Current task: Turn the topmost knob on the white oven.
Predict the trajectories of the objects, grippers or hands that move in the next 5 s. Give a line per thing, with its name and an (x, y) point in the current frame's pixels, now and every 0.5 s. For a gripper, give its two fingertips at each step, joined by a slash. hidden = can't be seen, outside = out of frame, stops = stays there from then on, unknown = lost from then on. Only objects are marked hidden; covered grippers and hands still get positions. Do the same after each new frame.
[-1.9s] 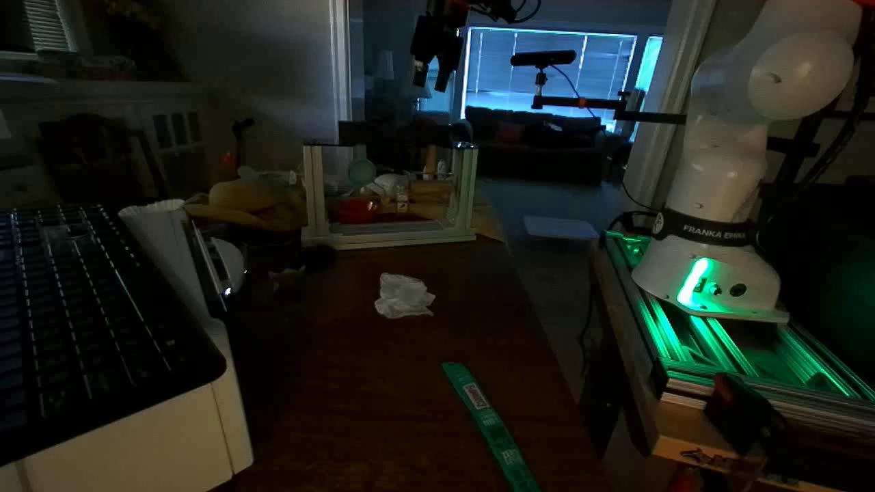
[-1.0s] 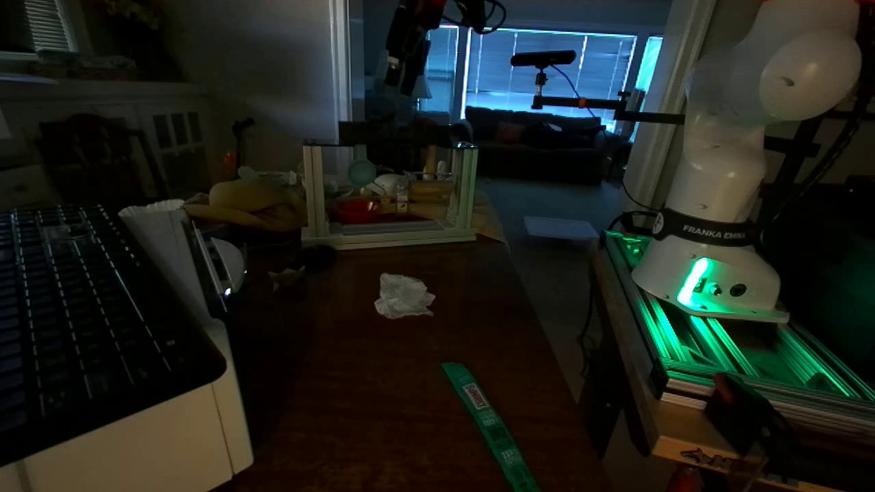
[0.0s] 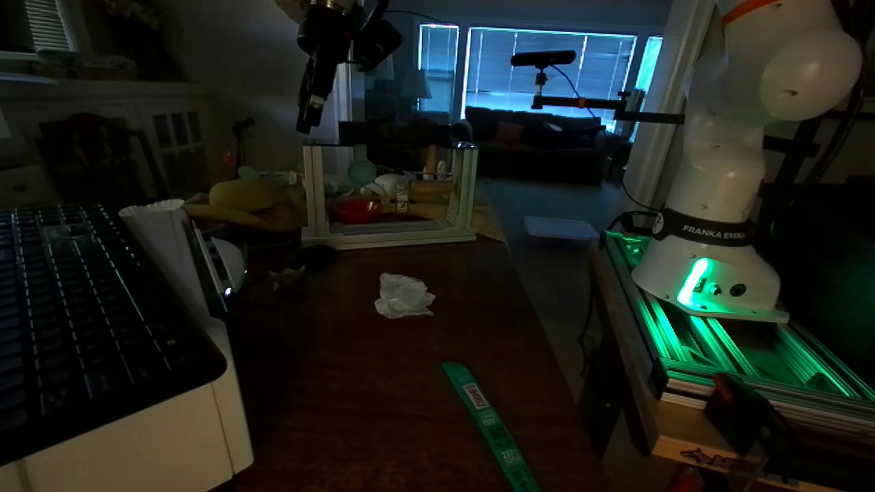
gripper: (303, 134)/(312, 127) (293, 157)/(295, 157) (275, 178)/(275, 178) (264, 188)/(264, 188) (262, 207)/(262, 207) (239, 225)/(239, 225) (227, 231)/(226, 231) (223, 236)/(223, 236) (216, 246)/(216, 246) (209, 242)/(209, 242) (207, 243)/(207, 243)

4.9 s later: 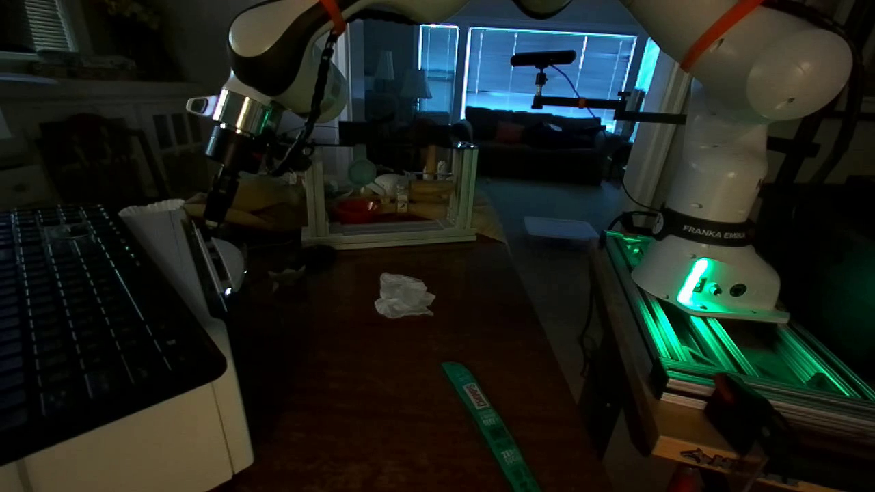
gripper: (207, 243)/(207, 243) (207, 244)/(207, 244) (210, 250)/(210, 250) (224, 276)/(224, 276) (225, 254)/(225, 254) (223, 222)/(223, 222) (233, 238)/(233, 238) (227, 245)/(227, 245) (211, 249)/(211, 249) (203, 248)/(203, 248) (198, 242)/(198, 242)

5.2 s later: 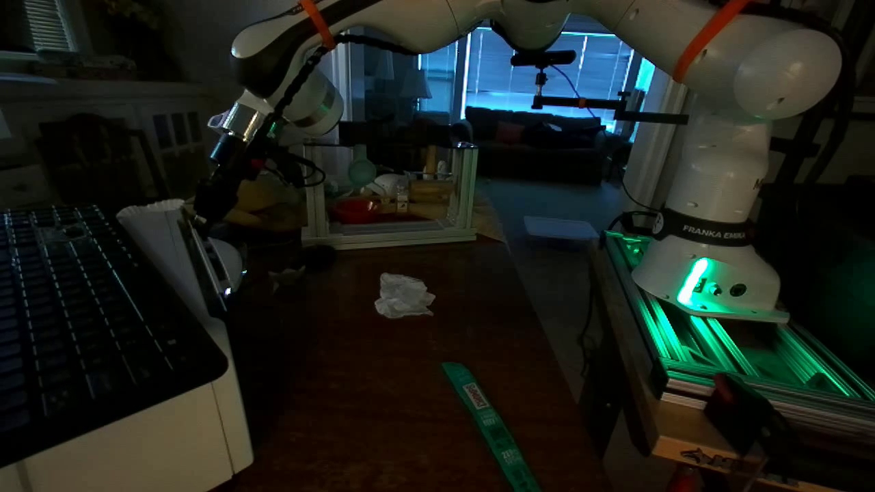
gripper: (197, 241)/(197, 241) (197, 239)/(197, 239) (197, 239)/(197, 239) (203, 239)/(203, 239) (208, 242)/(208, 242) (207, 243)/(207, 243) (206, 241)/(206, 241) (208, 241)/(208, 241) (208, 231)/(208, 231) (236, 194)/(233, 195) (261, 176)/(240, 176)

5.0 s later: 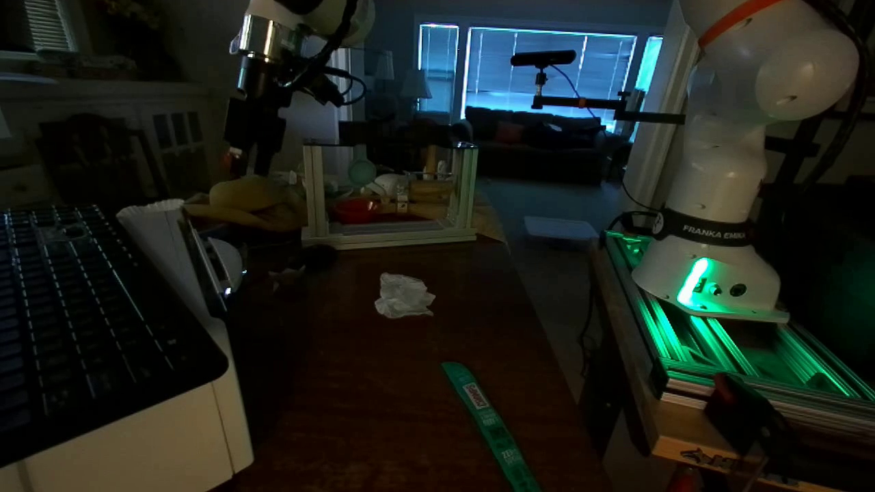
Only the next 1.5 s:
gripper: (261, 176)/(240, 176) (271, 157)/(243, 154) (306, 138)/(276, 135) (318, 136)/(288, 134)

